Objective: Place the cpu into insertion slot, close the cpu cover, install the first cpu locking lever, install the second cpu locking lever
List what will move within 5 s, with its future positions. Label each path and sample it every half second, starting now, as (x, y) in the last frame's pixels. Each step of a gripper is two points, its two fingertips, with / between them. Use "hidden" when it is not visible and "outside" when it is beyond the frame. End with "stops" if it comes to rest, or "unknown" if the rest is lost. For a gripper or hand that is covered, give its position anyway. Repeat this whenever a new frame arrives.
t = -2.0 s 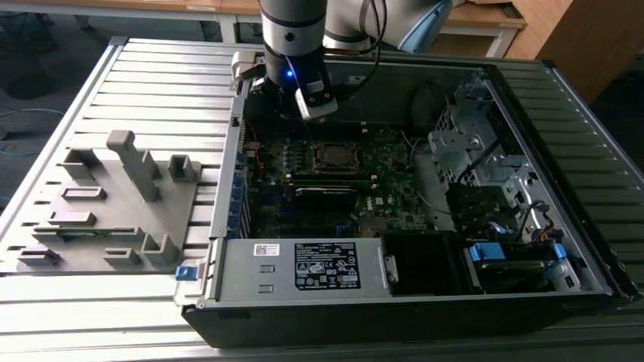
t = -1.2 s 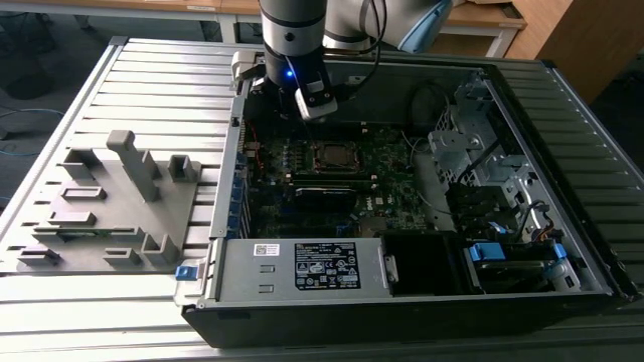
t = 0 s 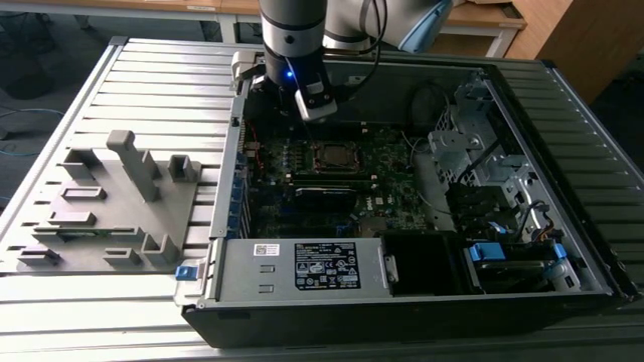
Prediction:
metal cpu locking lever: (306, 127) (306, 127) (306, 126) (307, 126) (310, 124) (314, 124) (318, 125) (324, 128) (331, 133) stops
gripper: (297, 127)/(297, 127) (297, 124)/(297, 124) (297, 122)/(297, 122) (297, 121)/(297, 121) (300, 121)/(299, 121) (305, 121)/(305, 121) (310, 121)/(310, 121) (315, 121)/(314, 121) (317, 121)/(317, 121) stops

